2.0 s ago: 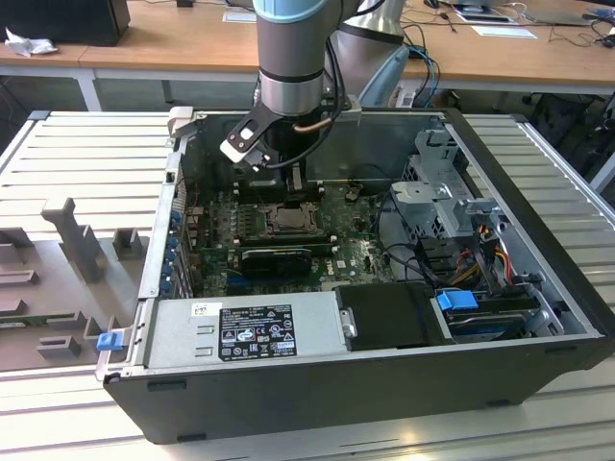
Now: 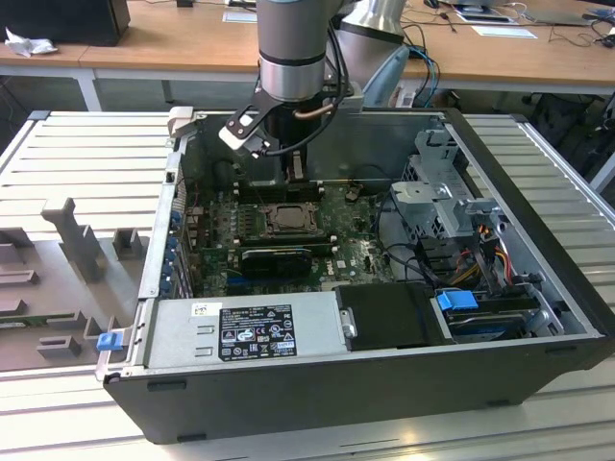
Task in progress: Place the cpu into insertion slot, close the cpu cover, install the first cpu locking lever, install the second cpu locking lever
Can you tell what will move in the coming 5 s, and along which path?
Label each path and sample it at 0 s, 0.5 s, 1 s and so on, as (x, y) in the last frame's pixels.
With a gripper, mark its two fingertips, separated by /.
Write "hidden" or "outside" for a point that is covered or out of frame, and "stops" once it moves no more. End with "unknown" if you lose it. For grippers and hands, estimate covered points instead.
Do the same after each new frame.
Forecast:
gripper: (293, 200)/(293, 200) (293, 198)/(293, 198) (293, 196)/(293, 196) (293, 193)/(293, 193) (293, 190)/(293, 189) (294, 185)/(294, 184) (294, 178)/(294, 177) stops

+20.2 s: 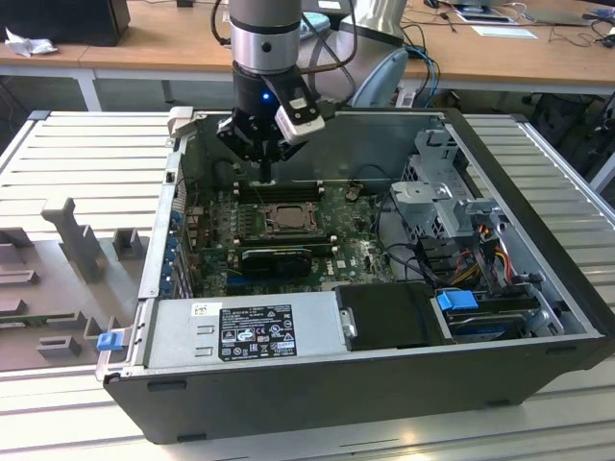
gripper: (273, 180)/(273, 180) (258, 183)/(257, 183) (254, 185)/(253, 185) (245, 187)/(244, 187) (240, 188)/(240, 188) (240, 182)/(239, 182) (244, 182)/(244, 182) (250, 182)/(249, 182) (252, 182)/(251, 182) stops

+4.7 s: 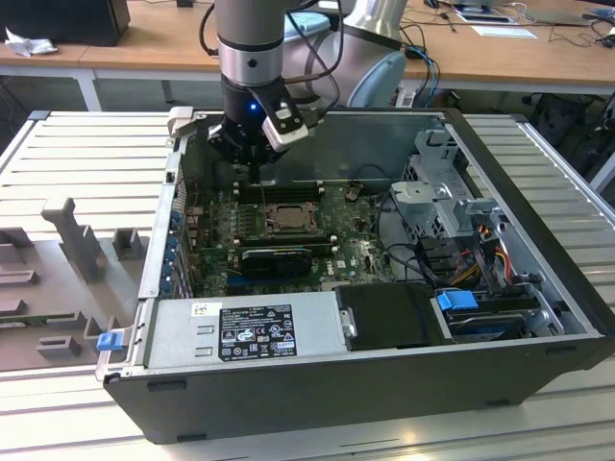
metal cpu locking lever: (263, 193) (265, 192) (267, 192) (277, 194) (284, 196) stops
gripper: (254, 182)/(254, 182) (258, 182)/(257, 182) (261, 182)/(261, 182) (266, 182)/(266, 182) (272, 182)/(271, 182) (276, 181)/(275, 181) (276, 176)/(275, 176) (277, 183)/(277, 183) (279, 186)/(278, 186) (282, 191)/(281, 191) (286, 191)/(286, 191)

